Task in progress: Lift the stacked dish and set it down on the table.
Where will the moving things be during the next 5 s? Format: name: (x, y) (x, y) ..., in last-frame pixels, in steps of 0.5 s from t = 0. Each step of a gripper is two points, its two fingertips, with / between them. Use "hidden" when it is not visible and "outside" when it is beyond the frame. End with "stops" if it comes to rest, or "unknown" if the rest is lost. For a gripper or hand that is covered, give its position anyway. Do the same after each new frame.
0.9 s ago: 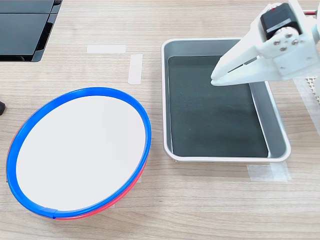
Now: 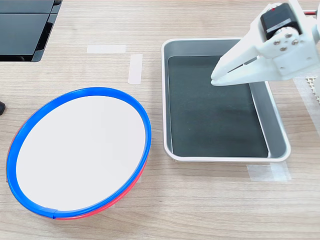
blue-rimmed white bowl: (79, 153) (79, 153) (79, 153) (79, 153) (79, 153) (76, 152) (78, 152) (78, 152) (72, 151) (67, 152) (64, 151)
gripper: (211, 60)/(211, 60) (211, 60)/(211, 60) (205, 62)/(209, 64) (163, 88)/(182, 89) (143, 119)/(159, 117) (134, 131)/(149, 129) (145, 131)/(160, 127) (144, 121)/(161, 117) (126, 121)/(144, 118) (115, 131)/(131, 128) (113, 123)/(113, 123)

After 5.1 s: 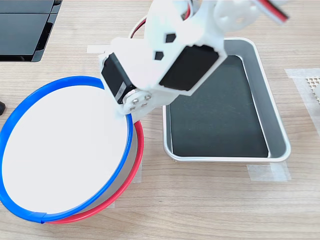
blue-rimmed white bowl: (65, 149) (69, 89) (83, 34) (95, 47) (93, 51) (97, 54) stops
gripper: (114, 118)/(114, 118) (109, 57)/(110, 57) (129, 24)/(130, 25) (131, 45)/(131, 46) (127, 52)/(128, 52) (134, 57)/(140, 59) (157, 42)/(165, 44) (179, 30)/(179, 30) (205, 56)/(205, 56) (211, 65)/(211, 66) (211, 65)/(211, 65)

